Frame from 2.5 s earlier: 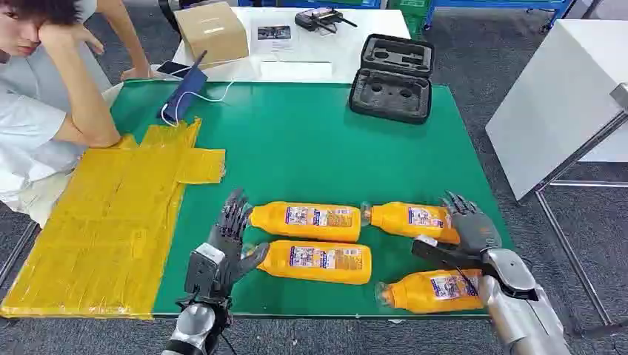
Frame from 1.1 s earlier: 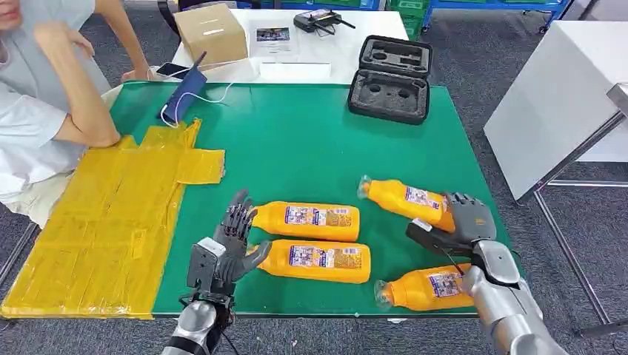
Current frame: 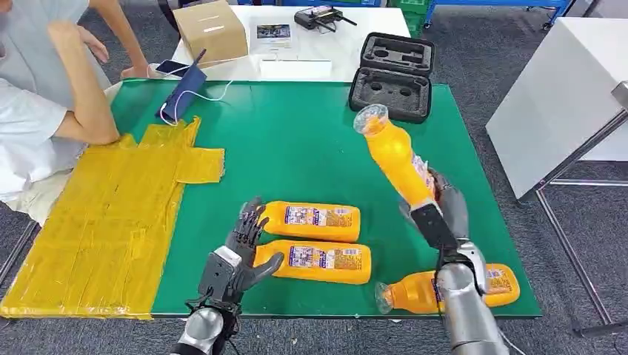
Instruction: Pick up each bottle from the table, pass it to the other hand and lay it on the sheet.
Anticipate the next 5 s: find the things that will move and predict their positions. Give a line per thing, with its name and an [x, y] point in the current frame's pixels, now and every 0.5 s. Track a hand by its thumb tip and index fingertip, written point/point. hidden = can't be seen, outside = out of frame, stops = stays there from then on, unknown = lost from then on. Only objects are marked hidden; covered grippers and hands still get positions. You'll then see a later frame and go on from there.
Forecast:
orange detergent bottle: [400, 163] [325, 169] [301, 174] [300, 172] [288, 182] [269, 198] [261, 200] [243, 194] [143, 120] [144, 147] [145, 181]
left robot hand: [282, 256]/[267, 220] [295, 247]/[277, 201] [300, 240]/[285, 190] [302, 230]/[282, 184] [299, 225]/[279, 180] [293, 222]/[276, 177] [287, 221]/[282, 178] [271, 209]/[261, 178] [180, 128]/[110, 110] [167, 167]/[135, 125] [168, 197]/[142, 161]
right robot hand: [402, 204]/[429, 172] [332, 211]/[355, 174] [313, 218]/[336, 177] [307, 217]/[331, 181] [297, 227]/[317, 188] [283, 243]/[298, 198] [278, 243]/[293, 200] [274, 241]/[284, 187] [291, 222]/[322, 150] [306, 211]/[347, 142] [306, 212]/[347, 140]
person's right hand: [90, 44]/[107, 59] [91, 43]/[108, 56] [65, 45]/[82, 58] [54, 48]/[71, 60] [56, 49]/[74, 61] [69, 49]/[87, 62] [80, 45]/[99, 59] [78, 67]/[86, 78] [71, 66]/[101, 76] [71, 74]/[100, 82] [71, 86]/[98, 99]
person's left hand: [123, 77]/[147, 77] [122, 77]/[147, 77] [116, 79]/[143, 77] [144, 76]/[171, 67] [144, 74]/[166, 62] [126, 73]/[137, 60] [98, 73]/[113, 76] [96, 88]/[106, 79] [78, 75]/[98, 71] [80, 79]/[98, 74] [79, 92]/[98, 92]

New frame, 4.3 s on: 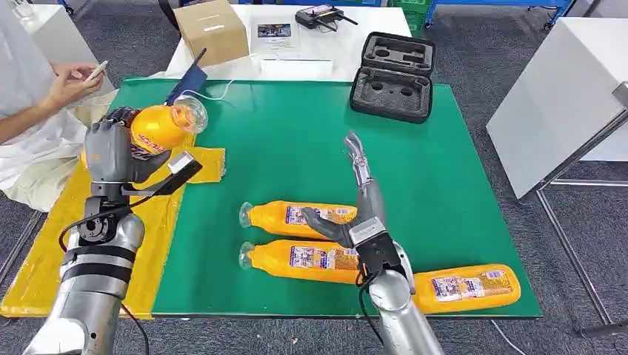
orange detergent bottle: [143, 133] [145, 168] [148, 197] [152, 209] [154, 198] stops
left robot hand: [167, 155]/[132, 111] [168, 185]/[139, 147] [171, 211]/[152, 175] [175, 223]/[165, 179] [173, 226]/[165, 176] [213, 219]/[204, 166] [223, 223]/[207, 175] [223, 230]/[199, 188] [214, 231]/[197, 199] [199, 226]/[185, 201] [199, 226]/[185, 202]
right robot hand: [306, 211]/[347, 143] [306, 211]/[347, 141] [299, 214]/[337, 140] [286, 221]/[316, 143] [281, 226]/[307, 147] [285, 232]/[311, 157] [309, 261]/[321, 190] [337, 295]/[333, 230] [398, 325]/[388, 259] [455, 338]/[443, 271] [462, 320]/[457, 256]
person's right hand: [71, 69]/[101, 76] [71, 81]/[99, 92] [75, 98]/[96, 111] [80, 112]/[92, 126] [76, 113]/[87, 129] [84, 116]/[95, 129] [85, 116]/[95, 130] [83, 115]/[93, 131] [83, 117]/[94, 132] [84, 120]/[94, 133] [84, 123]/[94, 134]
person's left hand: [80, 75]/[98, 67] [79, 87]/[98, 84] [76, 99]/[97, 98] [72, 106]/[98, 105] [72, 106]/[98, 107] [72, 105]/[97, 108] stops

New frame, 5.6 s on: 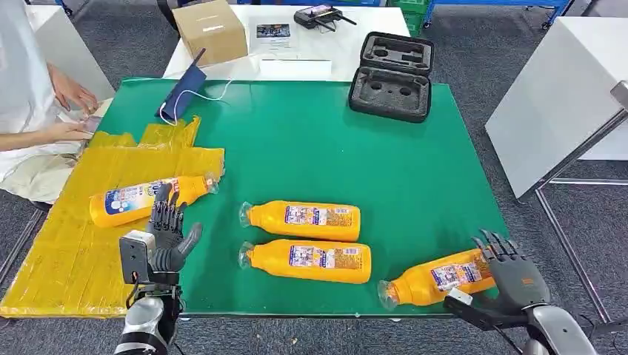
orange detergent bottle: [448, 277] [446, 268] [444, 260] [451, 245] [460, 228] [477, 212] [465, 202] [382, 201] [307, 203] [286, 203] [286, 203]
left robot hand: [199, 226]/[185, 203] [205, 223]/[190, 203] [210, 221]/[196, 202] [208, 225]/[195, 207] [205, 231]/[192, 214] [202, 236]/[189, 219] [208, 234]/[193, 216] [238, 228]/[220, 198] [278, 229]/[254, 183] [294, 241]/[262, 183] [293, 242]/[261, 184]
right robot hand: [471, 299]/[474, 238] [458, 291]/[457, 238] [444, 283]/[441, 238] [449, 268]/[448, 226] [458, 251]/[461, 210] [473, 236]/[483, 195] [452, 220]/[478, 189] [359, 213]/[399, 195] [290, 224]/[328, 198] [272, 227]/[307, 199] [270, 225]/[306, 198]
person's right hand: [83, 126]/[93, 135] [90, 126]/[96, 137] [96, 126]/[99, 138] [101, 115]/[107, 121] [107, 100]/[117, 100] [108, 91]/[122, 88] stops
person's left hand: [70, 109]/[93, 112] [72, 110]/[96, 113] [74, 111]/[99, 114] [74, 109]/[99, 109] [73, 106]/[97, 103] [71, 104]/[94, 98] stops

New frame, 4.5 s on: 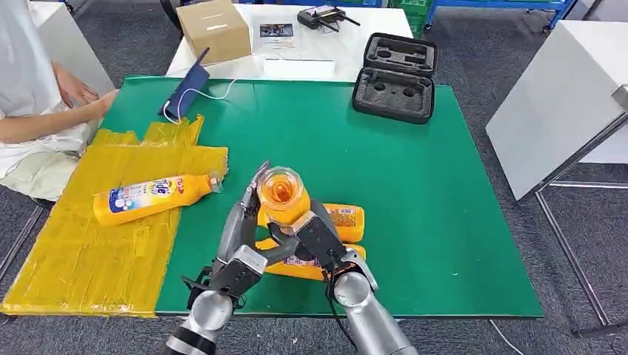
orange detergent bottle: [155, 197] [155, 197] [155, 197] [155, 197] [155, 197] [155, 197] [153, 194] [152, 191] [151, 189] [151, 188] [146, 153]
orange detergent bottle: [286, 203] [286, 203] [257, 214] [252, 213] [245, 210] [231, 208] [214, 209] [197, 209] [181, 211] [161, 210] [149, 209]
orange detergent bottle: [308, 220] [308, 220] [308, 220] [308, 220] [308, 220] [308, 220] [305, 221] [302, 222] [296, 219] [278, 212] [272, 209]
left robot hand: [294, 241]/[262, 183] [293, 242]/[261, 184] [275, 240]/[254, 179] [271, 237]/[255, 181] [266, 227]/[251, 185] [251, 219]/[230, 178] [237, 223]/[222, 181] [223, 227]/[214, 184] [209, 229]/[204, 186] [193, 226]/[188, 182] [183, 225]/[175, 169]
right robot hand: [272, 227]/[307, 199] [270, 225]/[306, 198] [257, 247]/[276, 198] [253, 247]/[272, 200] [249, 247]/[267, 199] [249, 241]/[261, 184] [270, 227]/[293, 165] [291, 213]/[326, 145] [305, 203]/[347, 133] stops
person's right hand: [106, 95]/[119, 90] [106, 91]/[121, 87] [106, 91]/[120, 87] [106, 92]/[119, 88] [106, 92]/[119, 89] [106, 94]/[117, 91] [104, 95]/[116, 93] [102, 97]/[115, 95] [102, 95]/[116, 93] [90, 124]/[102, 131] [97, 131]/[114, 158]

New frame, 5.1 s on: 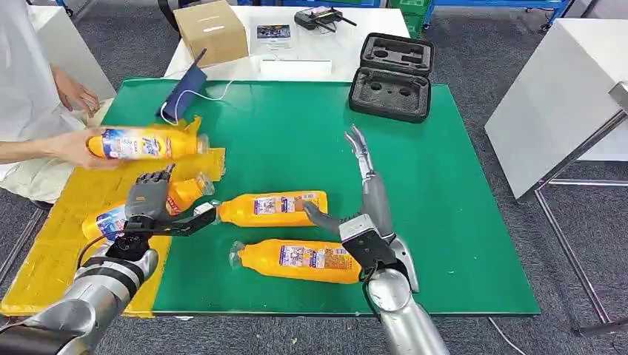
orange detergent bottle: [145, 144] [131, 88] [122, 54] stops
orange detergent bottle: [147, 209] [151, 208] [155, 207] [158, 203] [159, 202] [159, 202] [159, 202] [126, 132] [110, 77] stops
left robot hand: [182, 225]/[173, 166] [185, 222]/[177, 163] [189, 216]/[181, 160] [194, 207]/[183, 156] [207, 193]/[183, 152] [210, 182]/[179, 140] [214, 183]/[186, 137] [219, 179]/[191, 133] [235, 176]/[209, 127] [243, 173]/[217, 120] [251, 171]/[229, 116]
right robot hand: [306, 204]/[346, 135] [303, 207]/[342, 139] [301, 210]/[338, 142] [300, 212]/[335, 144] [298, 206]/[315, 142] [293, 200]/[284, 140] [286, 224]/[274, 167] [287, 233]/[277, 181] [292, 228]/[290, 175] [302, 230]/[302, 187] [305, 229]/[304, 188]
person's right hand: [100, 130]/[118, 162] [121, 101]/[136, 118] [127, 85]/[140, 90] [112, 88]/[124, 87] [100, 110]/[113, 114] [106, 178]/[113, 191] [122, 194]/[121, 211] [101, 124]/[126, 155] [123, 105]/[136, 111] [96, 98]/[105, 106] [97, 94]/[106, 98]
person's left hand: [72, 109]/[96, 111] [69, 106]/[91, 102] [67, 104]/[88, 97] [66, 104]/[87, 98] [68, 106]/[92, 103] [71, 109]/[96, 110] [72, 109]/[95, 109] [71, 109]/[95, 111] [70, 108]/[94, 103] [67, 103]/[88, 98] [67, 102]/[86, 96]

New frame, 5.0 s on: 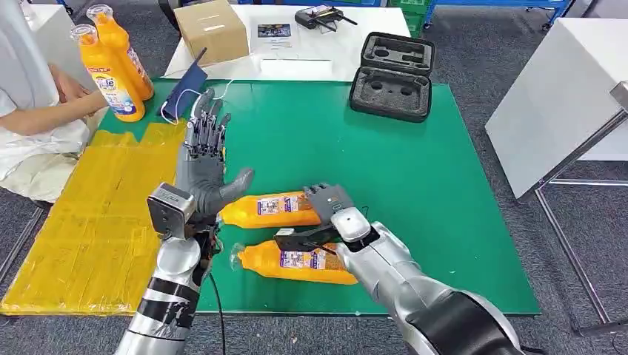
orange detergent bottle: [274, 210] [276, 210] [280, 198] [287, 166] [310, 151] [300, 155] [285, 155] [285, 157] [290, 158] [297, 159] [290, 161]
left robot hand: [251, 171]/[229, 116] [252, 174]/[232, 118] [248, 176]/[227, 122] [240, 184]/[216, 130] [236, 189]/[209, 140] [258, 188]/[235, 154] [265, 189]/[242, 158] [265, 193]/[246, 160] [261, 197]/[245, 162] [257, 200]/[242, 164] [271, 215]/[258, 172]
right robot hand: [305, 229]/[304, 188] [306, 228]/[306, 187] [313, 221]/[314, 181] [315, 205]/[323, 166] [311, 212]/[334, 172] [292, 223]/[322, 183] [280, 225]/[309, 181] [278, 225]/[308, 182] [285, 224]/[315, 181] [294, 223]/[323, 179] [294, 224]/[321, 178]

